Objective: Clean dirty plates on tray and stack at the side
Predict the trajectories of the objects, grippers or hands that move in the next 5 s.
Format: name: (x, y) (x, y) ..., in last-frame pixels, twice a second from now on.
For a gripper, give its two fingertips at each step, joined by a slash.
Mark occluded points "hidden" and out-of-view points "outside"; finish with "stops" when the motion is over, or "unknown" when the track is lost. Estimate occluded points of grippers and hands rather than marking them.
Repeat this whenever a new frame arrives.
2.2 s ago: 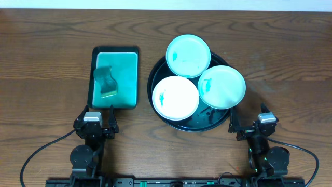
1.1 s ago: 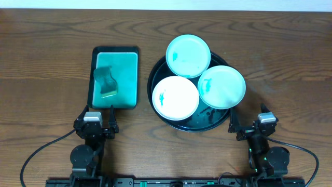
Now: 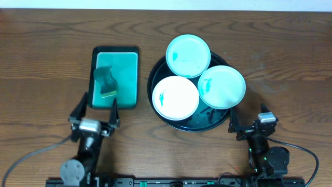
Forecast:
green and yellow sponge: (106, 82) (106, 82) (106, 82) (106, 82) (106, 82) (106, 82) (106, 82) (105, 82) (110, 81) (112, 82) (114, 83)
robot's left gripper: (87, 91)/(113, 96) (114, 53)/(134, 60) (98, 66)/(118, 63) (93, 84)/(110, 76) (98, 92)/(114, 85) (102, 93)/(118, 85) (108, 90)/(112, 88) (111, 89)/(112, 89) (116, 85)/(118, 84) (108, 93)/(125, 86) (101, 80)/(119, 74)

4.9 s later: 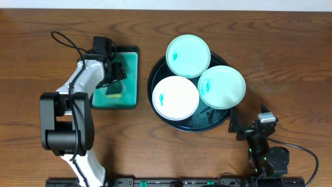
green and yellow sponge: (114, 83) (114, 83) (116, 81) (115, 81) (113, 75) (109, 65) (103, 57) (106, 62) (120, 71) (155, 77) (174, 94)
robot's left gripper: (103, 81)/(120, 75) (105, 78)/(121, 73) (113, 75)/(115, 75) (108, 85)/(122, 81) (115, 82)/(116, 82) (101, 58)/(103, 57) (107, 77)/(108, 76) (102, 61)/(103, 60) (110, 60)/(112, 59) (154, 75)/(156, 75) (174, 94)/(175, 94)

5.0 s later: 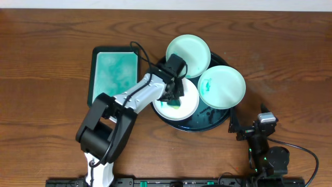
mint green plate: (222, 87) (222, 87) (222, 87) (222, 87) (222, 87) (222, 87) (222, 87) (223, 85) (227, 81) stops
robot's left gripper: (174, 94)/(175, 94) (166, 89)/(179, 86) (138, 64)/(153, 61) (132, 64)/(150, 60) (132, 64)/(150, 60) (130, 62)/(149, 58) (129, 62)/(149, 58) (129, 61)/(149, 58) (134, 63)/(151, 60) (156, 74)/(168, 73) (168, 90)/(183, 91)
robot's right gripper: (231, 108)/(259, 104) (232, 108)/(259, 104) (239, 102)/(271, 97) (236, 85)/(268, 75) (205, 69)/(220, 62) (186, 106)/(201, 108) (187, 112)/(203, 114) (185, 102)/(201, 102) (191, 97)/(200, 96) (195, 96)/(195, 96) (196, 96)/(196, 96)

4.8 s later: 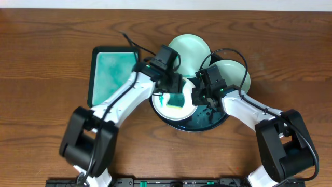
green and yellow sponge: (176, 93) (176, 93) (176, 93) (176, 93) (176, 93) (175, 93) (166, 89) (165, 90) (170, 94) (170, 94) (168, 93)
robot's left gripper: (166, 87)/(181, 87) (169, 94)/(182, 94) (166, 91)/(180, 91) (171, 93)/(185, 94) (170, 94)/(181, 95) (173, 94)/(174, 94) (155, 88)/(156, 88) (166, 92)/(168, 92) (162, 97)/(164, 97) (151, 92)/(153, 91) (170, 97)/(172, 97)

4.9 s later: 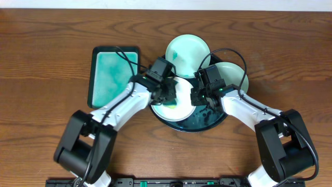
green and yellow sponge: (170, 94) (160, 89) (150, 84) (136, 81) (119, 79) (102, 76) (99, 76) stops
white plate: (173, 99) (173, 99) (173, 98) (176, 91) (183, 80) (189, 69) (191, 67) (189, 70) (188, 71) (210, 60) (247, 48)
robot's left gripper: (169, 95)/(171, 95) (166, 99)/(168, 99) (147, 90)/(149, 90) (109, 73)/(110, 72) (89, 76)/(90, 75) stops
robot's right gripper: (194, 96)/(194, 96) (194, 96)/(194, 96) (194, 96)/(194, 96) (193, 80)/(193, 80) (195, 63)/(195, 63) (190, 51)/(190, 51) (185, 50)/(185, 50) (182, 58)/(182, 58) (184, 62)/(184, 62) (210, 53)/(210, 53) (285, 44)/(285, 44)

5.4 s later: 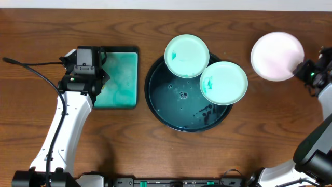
green and yellow sponge: (99, 76) (99, 76) (99, 76) (99, 76) (101, 77) (103, 78) (105, 77) (112, 71) (119, 71) (118, 75) (116, 76)
white plate: (277, 56) (278, 70) (277, 74) stops
mint green plate: (187, 56) (187, 56) (187, 56) (187, 56) (187, 56) (187, 56) (183, 59) (177, 73) (177, 81) (177, 82) (174, 84)
robot's left gripper: (89, 78)/(90, 77) (89, 78)/(90, 77) (89, 78)/(90, 77) (90, 77)/(91, 76) (91, 78)/(93, 77) (95, 79)/(97, 77) (95, 78)/(97, 77) (111, 69)/(112, 69) (116, 72)/(118, 71) (112, 74)/(118, 71) (108, 76)/(119, 70)
robot's right gripper: (299, 67)/(299, 67) (299, 79)/(301, 81) (288, 52)/(299, 57) (228, 30)/(252, 28) (200, 47)/(217, 43) (196, 50)/(206, 46) (200, 53)/(200, 53) (196, 64)/(196, 64) (198, 72)/(198, 72) (195, 74)/(195, 74) (191, 76)/(192, 76)

